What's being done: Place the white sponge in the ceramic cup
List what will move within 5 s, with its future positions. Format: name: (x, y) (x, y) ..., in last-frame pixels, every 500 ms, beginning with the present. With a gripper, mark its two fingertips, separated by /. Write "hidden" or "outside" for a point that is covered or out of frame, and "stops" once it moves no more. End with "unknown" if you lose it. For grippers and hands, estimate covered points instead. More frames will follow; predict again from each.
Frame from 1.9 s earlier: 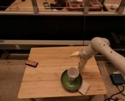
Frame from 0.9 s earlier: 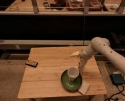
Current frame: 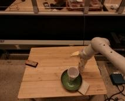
white sponge: (84, 87) (84, 87) (84, 87) (84, 87) (84, 87) (85, 88) (87, 88) (88, 88) stops
green bowl: (71, 80) (71, 80) (71, 80) (71, 80) (71, 80) (73, 80) (74, 81) (75, 81) (75, 81) (75, 81) (74, 82)
white ceramic cup: (73, 74) (73, 74) (73, 74) (73, 74) (73, 74) (74, 74) (75, 75) stops
robot's right gripper: (82, 64)/(70, 57) (86, 65)/(74, 59) (92, 70)/(79, 63) (97, 79)/(84, 71) (96, 84)/(83, 76) (93, 86)/(81, 78) (94, 82)/(83, 73) (97, 83)/(86, 73) (99, 84)/(88, 74) (98, 85)/(87, 75) (95, 85)/(84, 76)

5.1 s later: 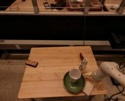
white sponge: (88, 88) (88, 88) (88, 88) (88, 88) (87, 88) (86, 88) (86, 88) (88, 88) (88, 87) (90, 85) (93, 81)
robot's right gripper: (95, 85)/(84, 76) (94, 86)/(83, 76) (94, 86)/(84, 76) (95, 86)/(84, 77) (96, 86)/(84, 77) (96, 87)/(84, 77) (93, 86)/(85, 79) (91, 83)/(89, 82) (91, 81)/(90, 81) (94, 79)/(93, 78) (98, 75)/(97, 75)

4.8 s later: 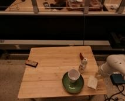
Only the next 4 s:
white sponge: (93, 83) (92, 78) (88, 74) (84, 71) (81, 70) (78, 71) (75, 73) (75, 74) (74, 75)
robot's right gripper: (97, 77)/(96, 76) (97, 72)/(96, 71) (90, 68)/(89, 68) (88, 64)/(87, 63) (83, 64)/(82, 63) (81, 65)/(80, 65) (82, 69)/(75, 63) (84, 72)/(73, 63) (85, 72)/(74, 63)

